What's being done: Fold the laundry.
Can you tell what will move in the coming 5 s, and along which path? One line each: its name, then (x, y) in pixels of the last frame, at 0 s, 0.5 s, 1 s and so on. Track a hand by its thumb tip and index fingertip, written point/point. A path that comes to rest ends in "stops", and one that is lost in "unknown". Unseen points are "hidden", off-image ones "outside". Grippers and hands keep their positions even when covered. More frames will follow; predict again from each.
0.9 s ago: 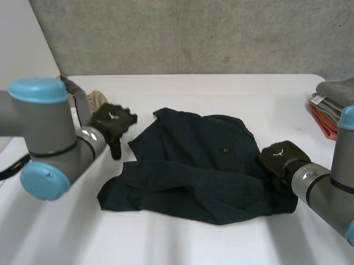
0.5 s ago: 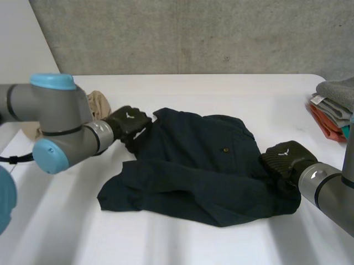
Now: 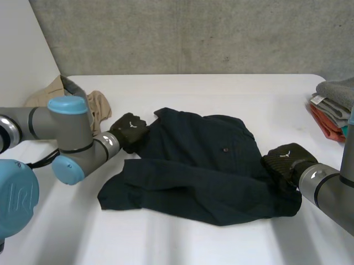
dark green shorts: (200, 171) (199, 171) (199, 171) (196, 170) (195, 171) (190, 130) (184, 96) (178, 136) (176, 152) (176, 144) (187, 128)
left gloved robot hand: (133, 151)/(147, 135) (106, 141)/(122, 117) (130, 188)/(149, 153) (132, 171)/(145, 145) (130, 165)/(139, 144) outside outside (109, 126)/(120, 73) (122, 255)/(141, 203) (126, 210)/(141, 178) (119, 182)/(133, 155)
right gloved robot hand: (284, 191)/(263, 163) (282, 191)/(262, 165) (286, 187)/(264, 160) (302, 195)/(279, 143) (263, 233)/(247, 179) outside outside (270, 153)/(247, 110) (269, 202)/(237, 165) (256, 172)/(236, 146) (264, 157)/(249, 135)

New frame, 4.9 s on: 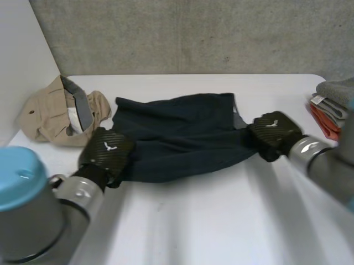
dark green shorts: (181, 138) (208, 86) (212, 78) (199, 140) (206, 183) (207, 194) (207, 194) (207, 194) (207, 194) (205, 193) (204, 191)
left gloved robot hand: (119, 182)/(133, 155) outside outside (116, 182)/(127, 156) (128, 205)/(156, 157) (162, 161)/(194, 125) (164, 144)/(187, 125) (161, 146)/(183, 127) (170, 154)/(201, 127) (150, 165)/(178, 130) (129, 176)/(154, 132)
right gloved robot hand: (264, 157)/(249, 135) outside outside (278, 167)/(261, 146) (293, 228)/(268, 206) (289, 237)/(264, 213) (286, 232)/(261, 208) (287, 231)/(263, 207) (287, 229)/(263, 205) (286, 225)/(261, 200) (285, 221)/(259, 195)

